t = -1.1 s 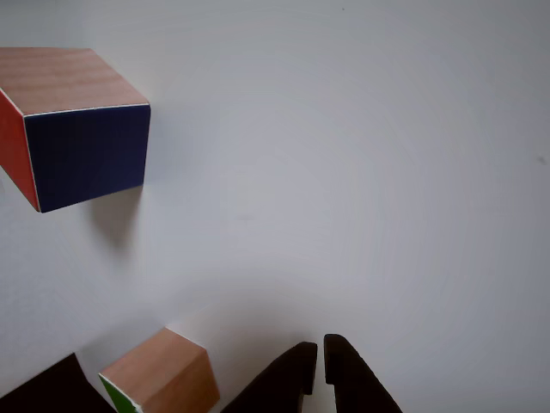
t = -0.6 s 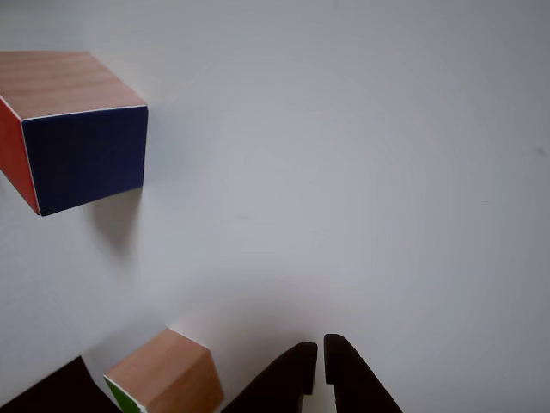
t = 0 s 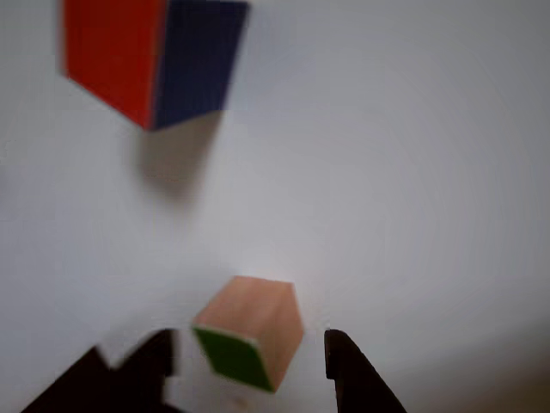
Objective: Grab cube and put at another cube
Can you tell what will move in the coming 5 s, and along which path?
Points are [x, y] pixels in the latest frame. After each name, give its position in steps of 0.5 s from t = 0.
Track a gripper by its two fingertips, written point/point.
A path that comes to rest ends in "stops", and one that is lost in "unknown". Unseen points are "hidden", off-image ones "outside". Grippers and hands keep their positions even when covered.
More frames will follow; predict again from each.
wooden cube with green top: [249, 330] [229, 277] [229, 259] [181, 333] [201, 349] [236, 351] [236, 351] [236, 351] [236, 351] [229, 349] [195, 326]
black robot gripper: [168, 330]/[333, 332] [64, 351]/[333, 332] [41, 358]/[333, 332] [26, 364]/[333, 332] [74, 352]/[334, 332] [137, 336]/[334, 332] [137, 336]/[334, 332] [137, 336]/[334, 332] [137, 336]/[334, 332] [121, 340]/[334, 333] [84, 352]/[333, 333]

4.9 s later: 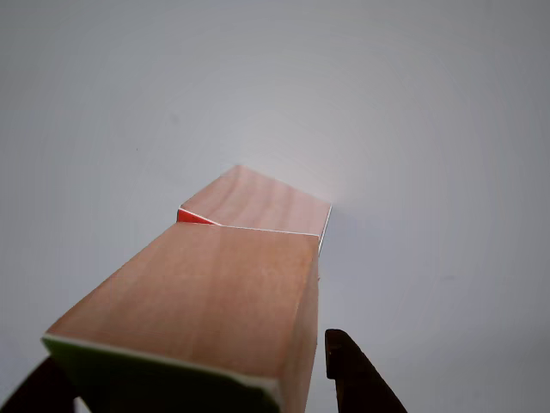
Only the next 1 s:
wooden cube with green top: [202, 337] [168, 282] [133, 226]
black robot gripper: [59, 353]/[333, 332] [182, 348]/[333, 334] [305, 344]/[333, 336]

